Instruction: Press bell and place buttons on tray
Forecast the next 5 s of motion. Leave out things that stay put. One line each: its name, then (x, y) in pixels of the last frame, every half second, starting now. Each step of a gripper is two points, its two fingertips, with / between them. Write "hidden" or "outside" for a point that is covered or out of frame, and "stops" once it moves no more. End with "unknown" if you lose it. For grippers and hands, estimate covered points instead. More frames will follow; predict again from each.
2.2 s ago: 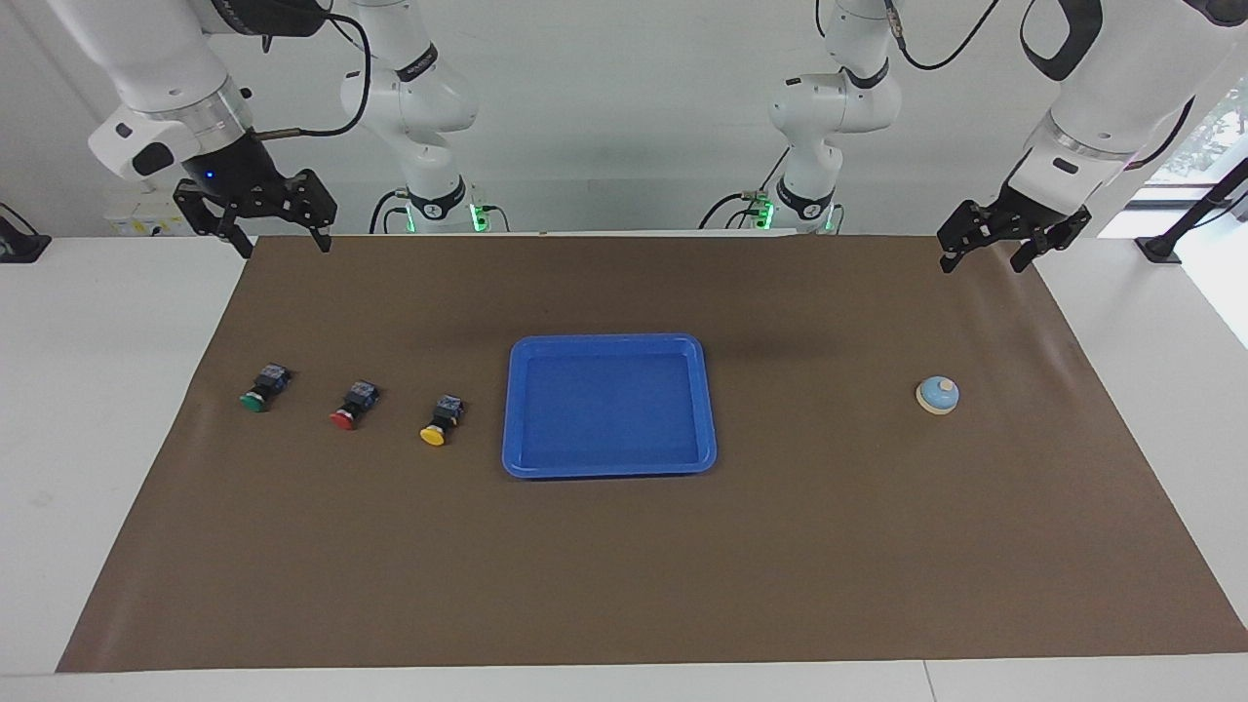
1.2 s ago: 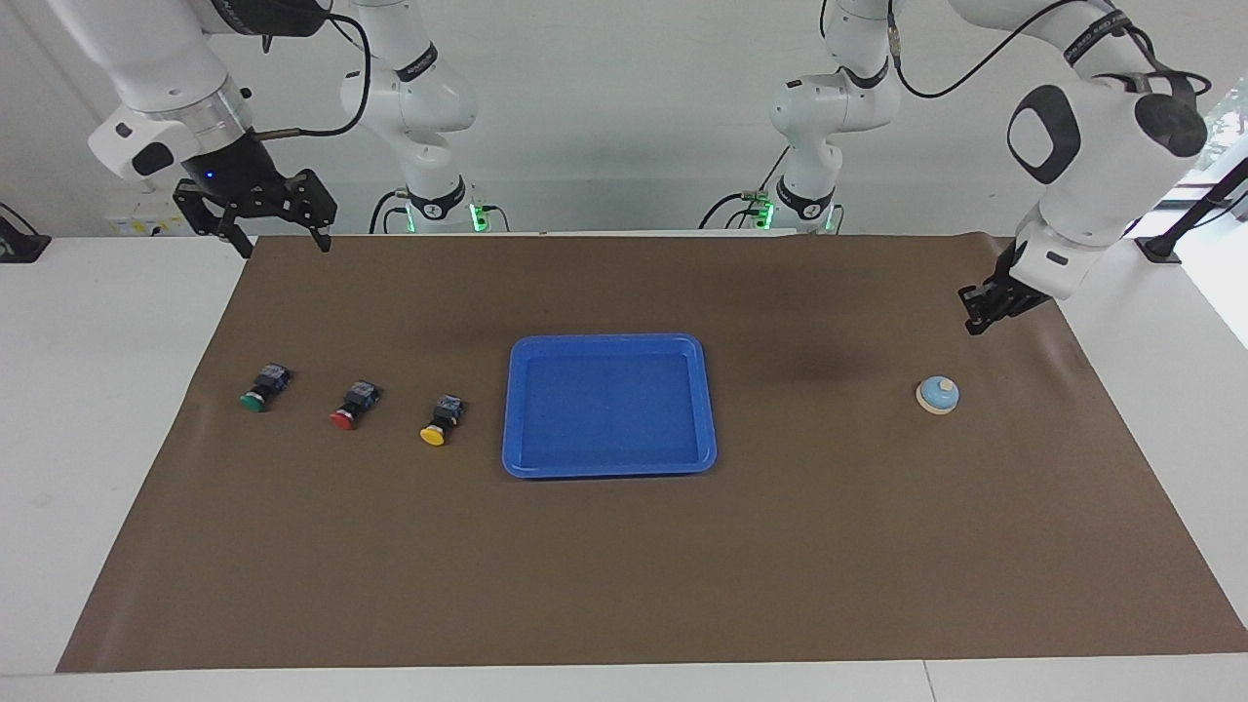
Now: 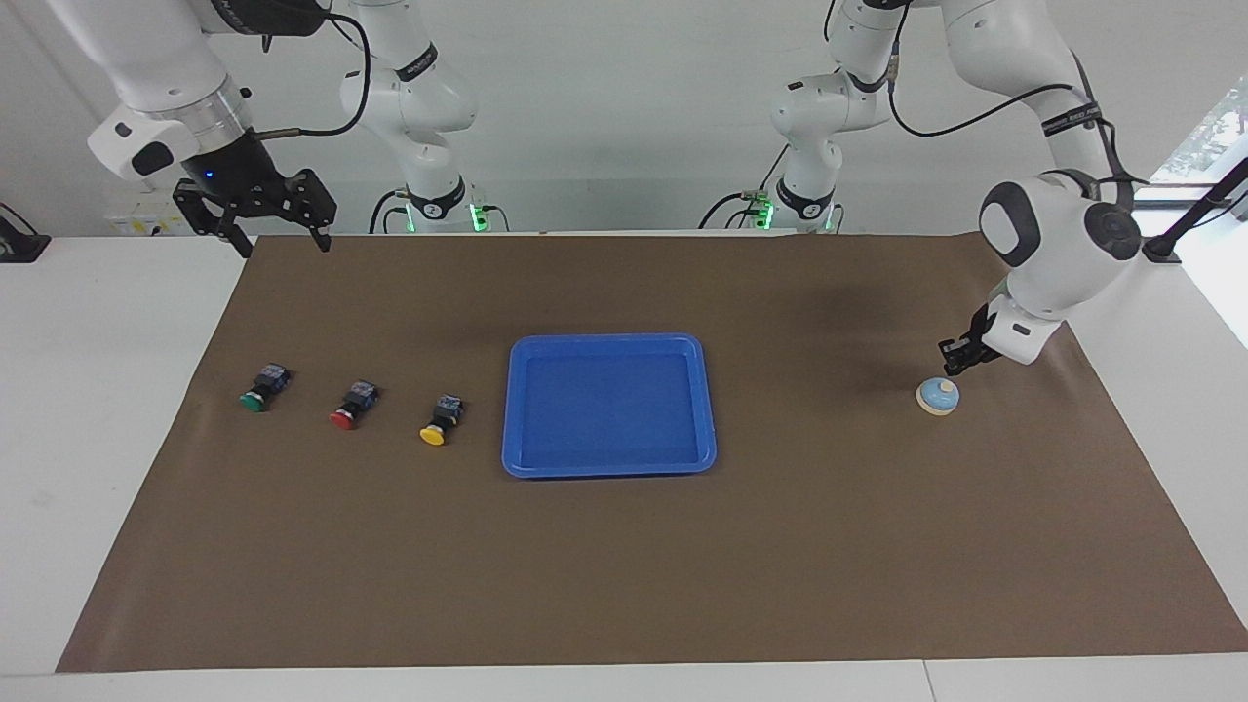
yellow push button: (443, 419) (443, 419) (443, 419) (443, 419) (443, 419) (443, 419) (443, 419) (440, 419) (443, 414) (508, 405) (552, 407)
robot's left gripper: (956, 371)/(958, 371) (959, 267)/(1012, 262) (948, 267)/(1006, 262) (953, 281)/(1012, 276) (948, 277)/(1008, 273) (932, 279)/(993, 277) stops
robot's right gripper: (249, 251)/(322, 245) (249, 251)/(322, 245) (253, 246)/(325, 241) (266, 237)/(337, 231) (358, 301)/(420, 299) (404, 393)/(459, 396) (421, 412)/(473, 419) (425, 424)/(460, 429) (428, 419)/(450, 422) (504, 404)/(528, 405) (547, 415)/(570, 416)

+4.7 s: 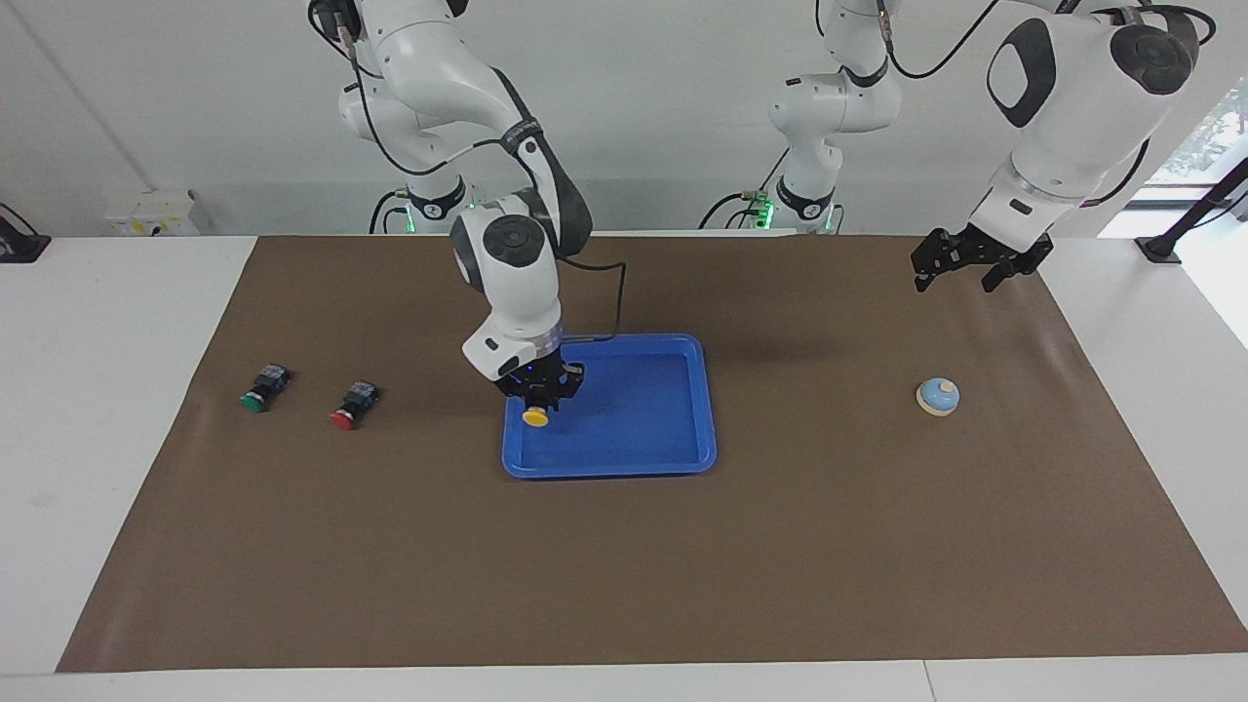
red push button: (355, 406) (355, 406) (355, 406) (355, 406) (355, 406) (355, 406) (390, 402) (475, 392) (589, 396) (616, 403) (614, 406)
robot's right gripper: (532, 408)/(555, 408) (549, 415)/(572, 416) (494, 395)/(548, 405) (349, 384)/(404, 396) (338, 396)/(384, 412) (338, 397)/(372, 412) (351, 398)/(372, 406) (463, 385)/(489, 390) (600, 384)/(624, 387) (604, 401)/(627, 404) (573, 384)/(623, 397)

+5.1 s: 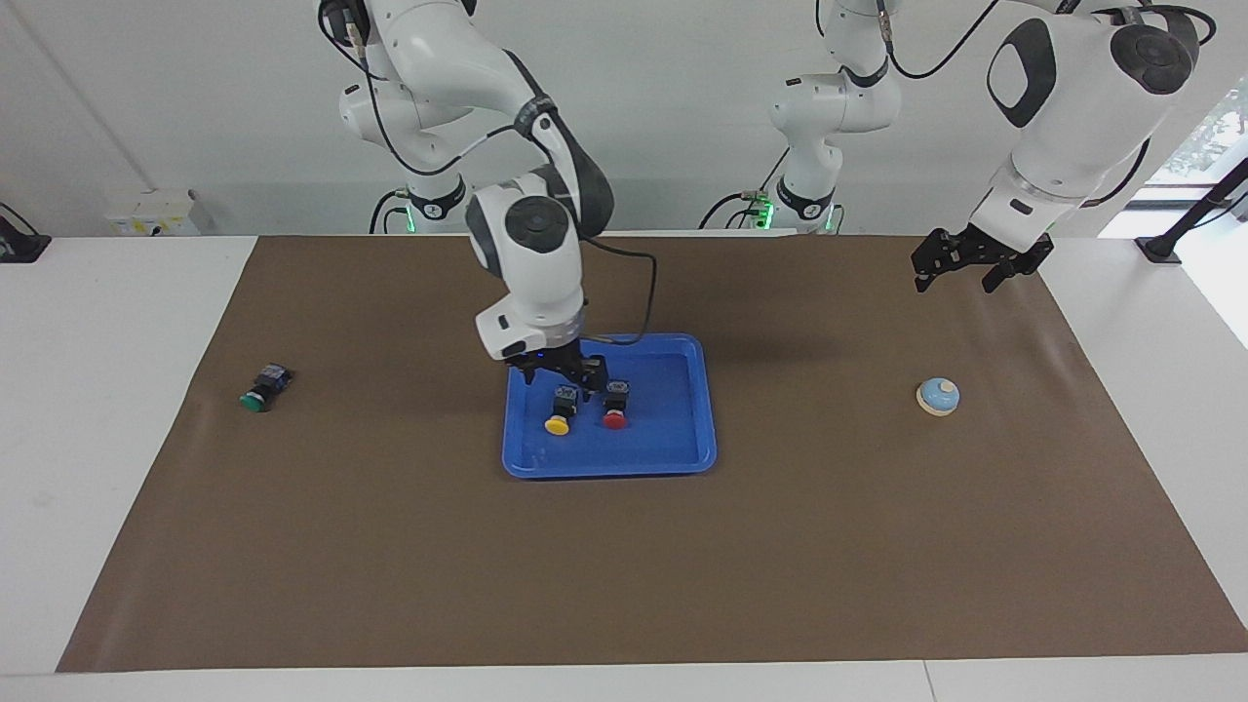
green push button: (265, 388) (265, 388) (265, 388) (266, 387) (268, 384) (279, 382) (394, 384) (560, 367) (641, 367) (664, 375) (661, 380)
robot's right gripper: (532, 382)/(584, 398) (318, 404)/(372, 420) (227, 395)/(273, 412) (246, 383)/(288, 399) (262, 388)/(278, 393) (269, 387)/(284, 392) (387, 388)/(404, 394) (566, 367)/(584, 373) (639, 375)/(656, 379) (655, 384)/(672, 386) (631, 371)/(681, 381)

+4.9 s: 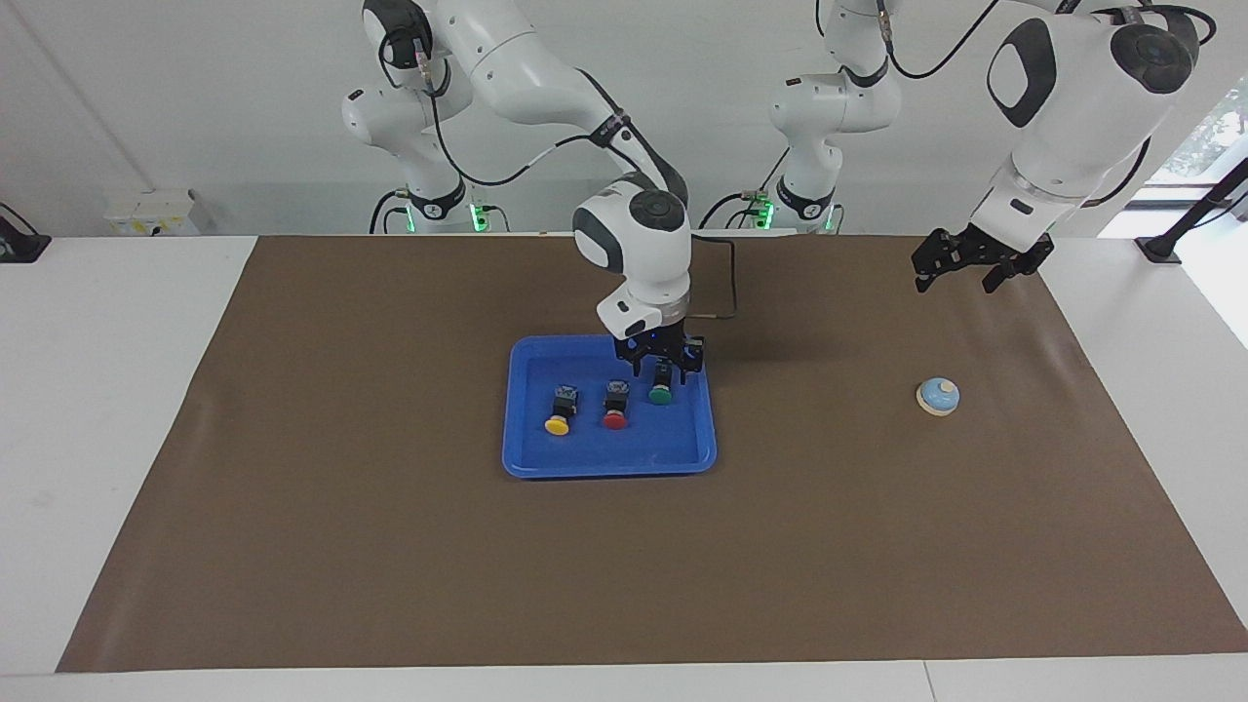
robot's right gripper: (639, 375)/(681, 382) (586, 373)/(640, 384) (449, 368)/(512, 369) (349, 305)/(417, 303) (282, 247)/(355, 246) (292, 249)/(364, 246) (273, 241)/(346, 239) stops

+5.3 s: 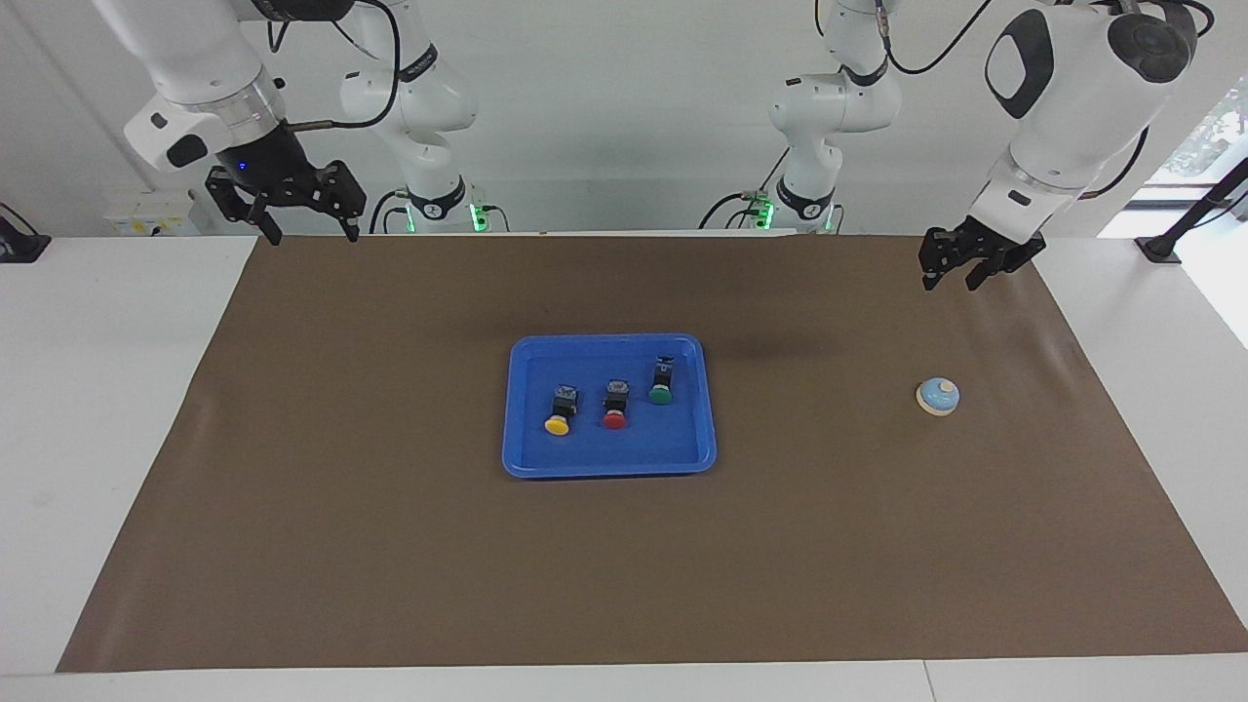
robot's left gripper: (935, 283)/(977, 282) (965, 327)/(966, 327) (962, 367)/(962, 367) (957, 385)/(957, 385) (973, 362)/(978, 361) (971, 310)/(1009, 307) (964, 293)/(1021, 288) (963, 283)/(1022, 279) (944, 274)/(1004, 271) stops

